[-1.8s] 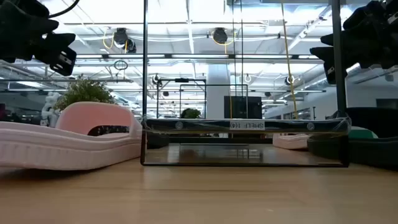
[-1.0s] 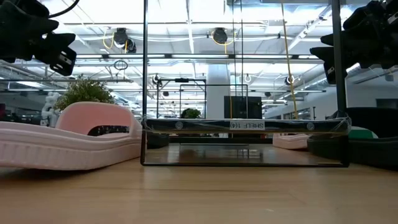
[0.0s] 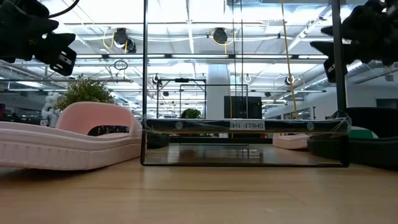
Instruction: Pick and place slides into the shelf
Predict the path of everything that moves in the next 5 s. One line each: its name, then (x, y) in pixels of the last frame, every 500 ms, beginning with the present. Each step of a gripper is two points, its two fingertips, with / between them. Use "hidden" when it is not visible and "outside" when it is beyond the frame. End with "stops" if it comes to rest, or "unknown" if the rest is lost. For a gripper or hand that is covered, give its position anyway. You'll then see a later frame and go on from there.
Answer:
robot's left gripper: (70, 34)/(54, 23) (73, 35)/(59, 24) outside outside outside (132, 33)/(137, 33) (141, 73)/(145, 74) (140, 84)/(146, 84) (145, 85)/(150, 83) (148, 98)/(153, 97) (148, 103)/(153, 100)
robot's right gripper: (321, 44)/(313, 55) outside outside/(325, 11) (328, 11)/(324, 22) outside outside outside outside outside stops

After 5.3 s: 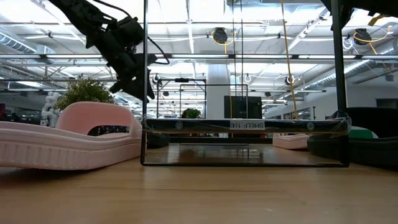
robot's left gripper: (150, 101)/(155, 98) (156, 99)/(159, 96) (162, 109)/(165, 105) (165, 103)/(169, 96) (159, 107)/(166, 97) (165, 96)/(169, 79) (150, 84)/(156, 73) (155, 111)/(157, 102) (154, 126)/(156, 118) (155, 126)/(157, 119) (155, 133)/(157, 125)

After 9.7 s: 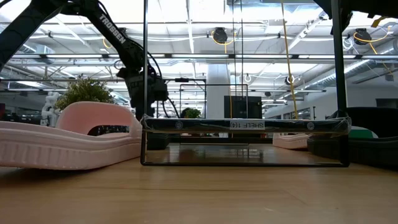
black slide sandal: (153, 134) (153, 114) (151, 90) (154, 47) (209, 7) (232, 19) (230, 44) (233, 58) (238, 62) (243, 66) (246, 76)
robot's left gripper: (152, 126)/(151, 121) (155, 112)/(155, 112) (152, 69)/(152, 69) (149, 18)/(149, 18) outside outside (211, 13)/(211, 13) (208, 17)/(208, 17) (207, 20)/(207, 20) (215, 26)/(215, 26) (213, 39)/(213, 39)
robot's right gripper: outside outside outside outside outside outside/(319, 4) outside/(323, 5) stops

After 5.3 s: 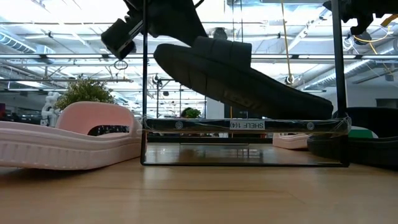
black slide sandal: (243, 80) (245, 83) (243, 84) (243, 85) (243, 87) (244, 89) (244, 91) (243, 91) (244, 92) (248, 93) (244, 92)
robot's left gripper: (208, 44)/(208, 44) (200, 51)/(201, 51) (198, 53)/(200, 51) (199, 54)/(202, 52) (202, 52)/(204, 50) (198, 56)/(202, 52) (187, 64)/(203, 51) (186, 63)/(202, 50) (185, 64)/(202, 49) (189, 68)/(204, 55) (186, 65)/(202, 51)

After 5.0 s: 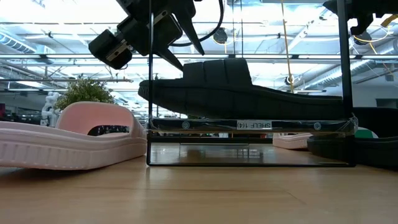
robot's left gripper: (186, 65)/(202, 51) (187, 66)/(203, 52) (186, 65)/(202, 51) (183, 64)/(199, 49) (174, 69)/(192, 56) (137, 56)/(153, 45) (98, 53)/(114, 42) (87, 59)/(95, 49) (74, 87)/(74, 82) (78, 91)/(77, 90) (72, 101)/(70, 100)

